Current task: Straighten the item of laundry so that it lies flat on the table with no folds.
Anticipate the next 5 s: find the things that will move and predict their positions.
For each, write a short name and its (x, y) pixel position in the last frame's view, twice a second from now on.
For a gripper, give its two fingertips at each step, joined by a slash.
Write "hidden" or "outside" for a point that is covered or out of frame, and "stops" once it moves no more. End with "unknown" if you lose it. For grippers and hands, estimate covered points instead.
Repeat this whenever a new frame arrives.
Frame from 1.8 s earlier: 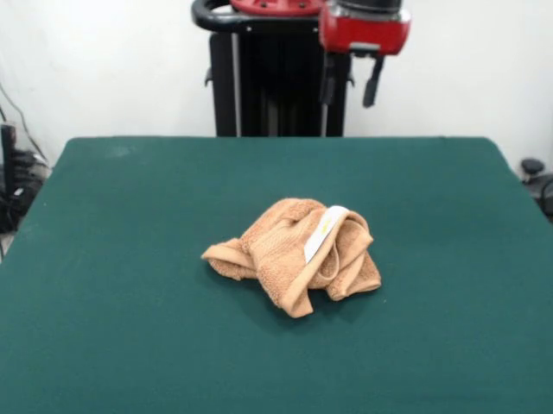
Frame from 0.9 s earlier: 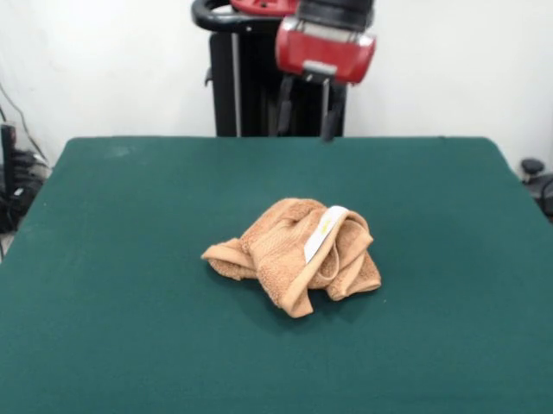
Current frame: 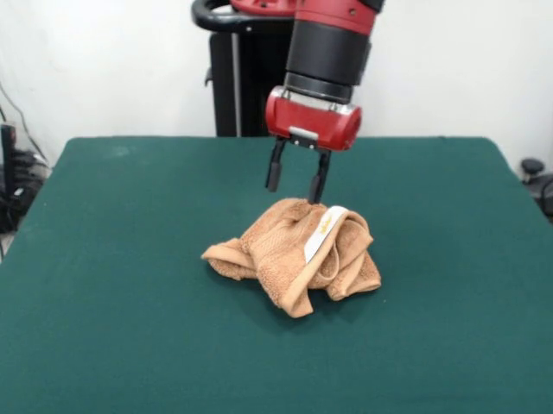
gripper: (308, 203)/(278, 192) (342, 193)/(310, 185) (359, 205)/(327, 197) (379, 232)/(349, 223) (352, 236)/(324, 223) (312, 220)/(286, 205) (293, 219)/(268, 203) (270, 232)/(249, 215) (269, 234)/(248, 218) (287, 230)/(264, 213) (292, 222)/(269, 206)

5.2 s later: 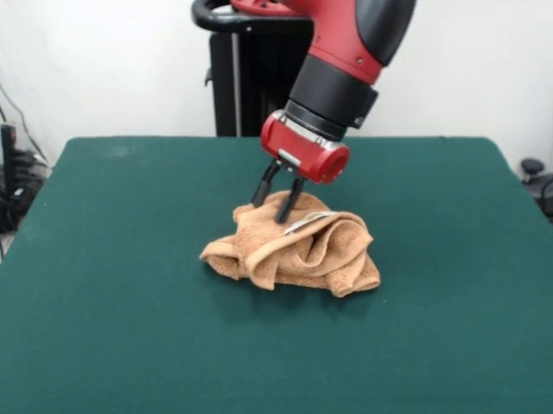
peach towel: (296, 245) (298, 246) (301, 243) (319, 206) (348, 166) (387, 135) (402, 110) (334, 145) (262, 175) (267, 201) (279, 229)
gripper: (276, 221)/(260, 209) (273, 217)/(273, 217) (284, 201)/(284, 201) (326, 124)/(326, 124) (365, 79)/(365, 79) (411, 40)/(411, 40) (417, 21)/(417, 21) (302, 73)/(302, 73) (226, 117)/(226, 117) (260, 146)/(255, 142) (296, 161)/(270, 146)

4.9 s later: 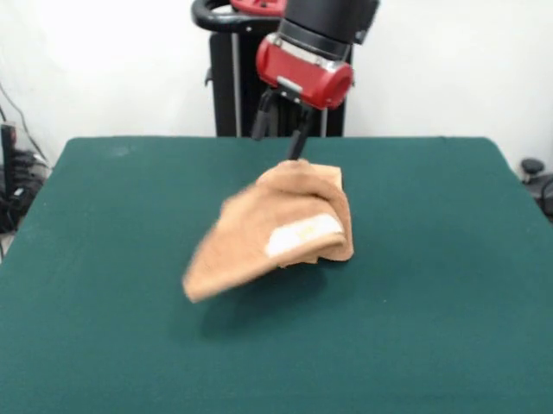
peach towel: (276, 226) (285, 235) (285, 235) (285, 236) (284, 238) (289, 243) (289, 241) (291, 234) (308, 219) (351, 185) (357, 160)
gripper: (286, 157)/(261, 143) (299, 163)/(273, 148) (303, 181)/(275, 167) (323, 207)/(294, 196) (338, 242)/(310, 229) (356, 259)/(331, 246) (342, 248)/(338, 245) (332, 235)/(332, 235) (363, 190)/(363, 190) (421, 115)/(421, 115) (407, 79)/(407, 79)

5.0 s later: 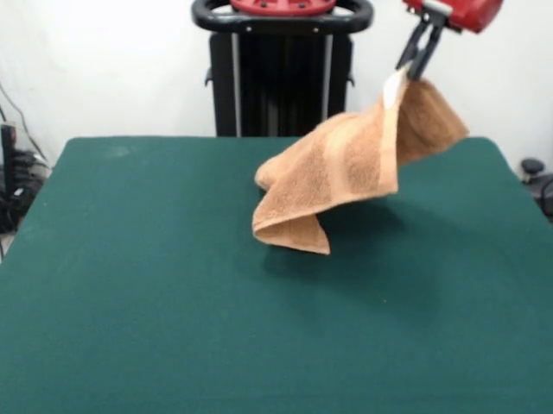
peach towel: (357, 160) (382, 108) (426, 99) (417, 173) (404, 216) stops
gripper: (407, 79)/(407, 79) (422, 1)/(422, 1) outside outside outside outside outside (386, 45)/(386, 45) (396, 82)/(396, 82) (407, 116)/(407, 116) (395, 153)/(395, 153)

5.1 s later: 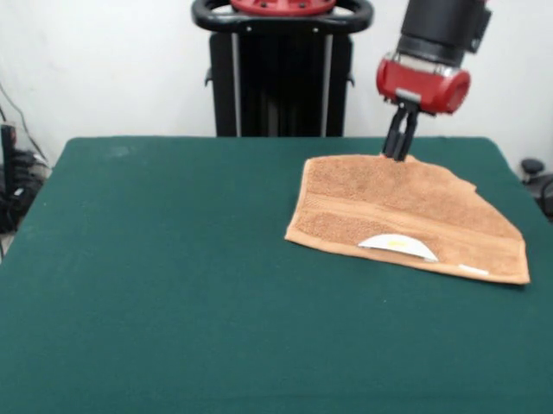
gripper: (393, 160)/(393, 160) (374, 191)/(374, 191) (371, 206)/(371, 206) (383, 207)/(383, 207) (391, 214)/(391, 214) (392, 225)/(368, 212) (372, 227)/(351, 213) (365, 238)/(347, 222) (356, 233)/(356, 233) (358, 231)/(358, 231) (370, 229)/(367, 227)

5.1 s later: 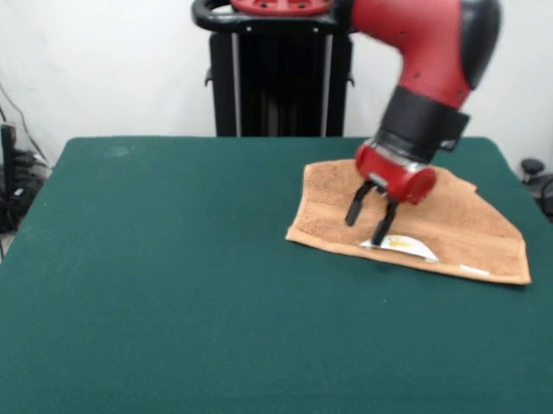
gripper: (371, 238)/(358, 228) (332, 259)/(317, 243) (337, 260)/(321, 244) (338, 259)/(323, 244) (343, 259)/(327, 244) (355, 252)/(337, 237) (387, 232)/(368, 217) (380, 239)/(361, 224) (377, 238)/(363, 227) (370, 234)/(367, 233) (370, 232)/(368, 230)

